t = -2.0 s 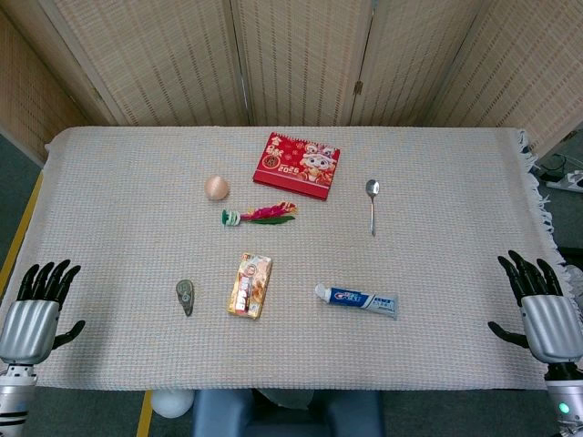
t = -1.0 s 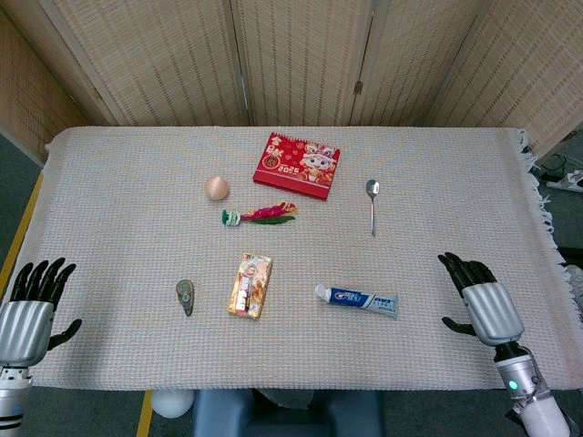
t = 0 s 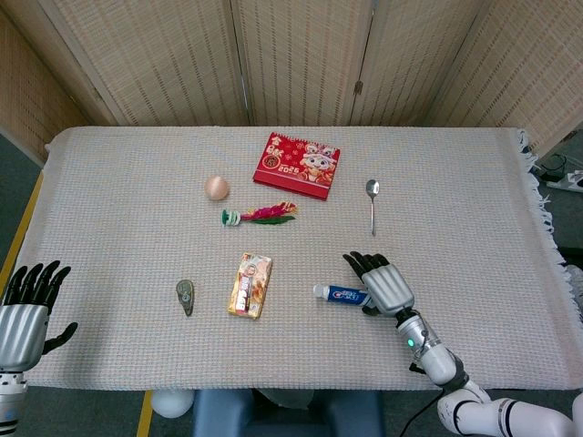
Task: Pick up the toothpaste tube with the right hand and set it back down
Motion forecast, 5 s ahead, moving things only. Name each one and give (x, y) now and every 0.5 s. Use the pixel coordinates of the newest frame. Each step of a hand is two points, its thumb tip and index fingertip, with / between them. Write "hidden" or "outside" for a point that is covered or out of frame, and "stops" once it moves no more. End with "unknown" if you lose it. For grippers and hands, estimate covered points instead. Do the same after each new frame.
blue toothpaste tube: (356, 297) (353, 290) (353, 290) (353, 288) (350, 287) (345, 282) (337, 271) (325, 263) (318, 262) (317, 262) (314, 259)
left robot hand: (77, 323)/(70, 268) (77, 322)/(70, 267) (77, 322)/(71, 267) (75, 323)/(68, 268) (82, 321)/(78, 267) (117, 308)/(124, 259) (173, 297)/(192, 264) (224, 293)/(253, 267) (245, 292)/(275, 267) (241, 288)/(270, 264) (230, 285)/(256, 262)
right robot hand: (363, 309)/(343, 256) (358, 300)/(339, 255) (346, 304)/(332, 273) (345, 298)/(335, 276) (343, 296)/(333, 277) (337, 291)/(326, 274) (329, 281)/(312, 261) (314, 273)/(294, 251) (303, 271)/(283, 250) stops

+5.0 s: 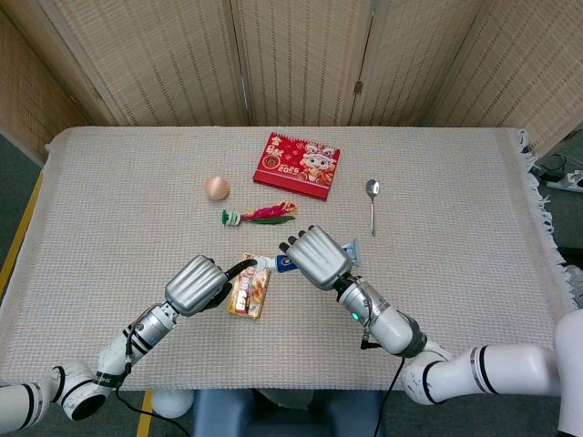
blue toothpaste tube: (314, 259) (310, 259) (310, 263) (288, 275) (256, 290) (247, 296) (242, 294) (240, 296) (274, 289) (313, 288) (321, 290)
left robot hand: (230, 285)/(256, 262) (234, 287)/(258, 269) (206, 274)/(217, 230) (200, 270)/(213, 214) (211, 275)/(234, 216) (234, 288)/(255, 223) (239, 294)/(257, 228) (243, 296)/(260, 229) (218, 281)/(228, 219) (202, 272)/(207, 213) (183, 267)/(173, 208)
right robot hand: (300, 269)/(281, 247) (297, 269)/(278, 246) (301, 271)/(290, 252) (280, 282)/(272, 264) (246, 297)/(240, 278) (232, 301)/(224, 282) (230, 302)/(222, 281) (230, 305)/(221, 282) (266, 296)/(258, 277) (313, 292)/(296, 271) (349, 265)/(328, 235)

